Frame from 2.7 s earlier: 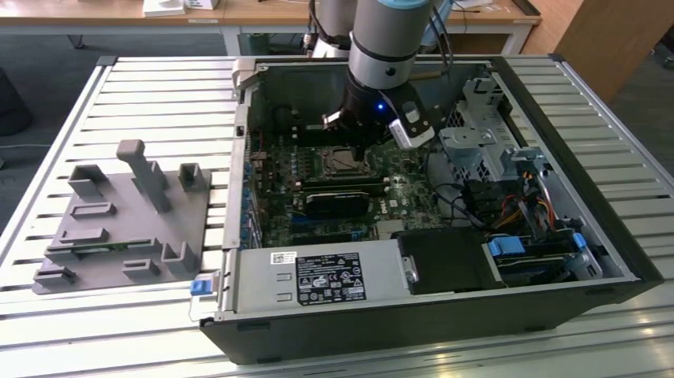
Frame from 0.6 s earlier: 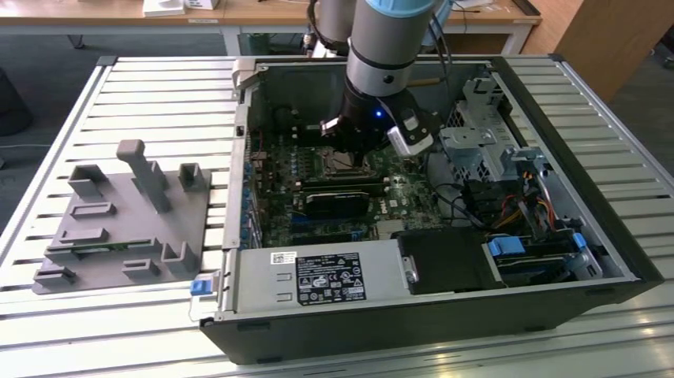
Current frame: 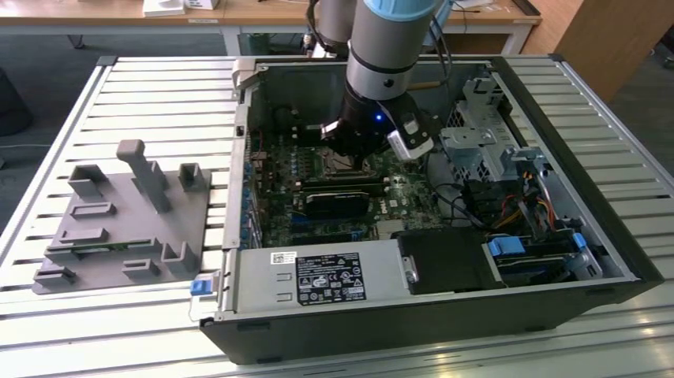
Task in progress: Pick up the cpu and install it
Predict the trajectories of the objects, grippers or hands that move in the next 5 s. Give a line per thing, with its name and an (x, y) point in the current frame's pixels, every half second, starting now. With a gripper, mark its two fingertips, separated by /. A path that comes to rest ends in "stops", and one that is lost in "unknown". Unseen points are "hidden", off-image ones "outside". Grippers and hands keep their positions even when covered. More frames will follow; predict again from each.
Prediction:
metal CPU socket lever: (361, 166) (358, 167) (355, 169) (353, 170) (352, 171) (350, 172) (349, 172) stops
gripper: (357, 179)/(357, 179) (352, 181)/(352, 181) (345, 183)/(345, 183) (343, 186)/(343, 186) (342, 187)/(342, 187) (341, 189)/(341, 189) (338, 191)/(338, 191) (335, 191)/(334, 191) (331, 190)/(330, 190) stops

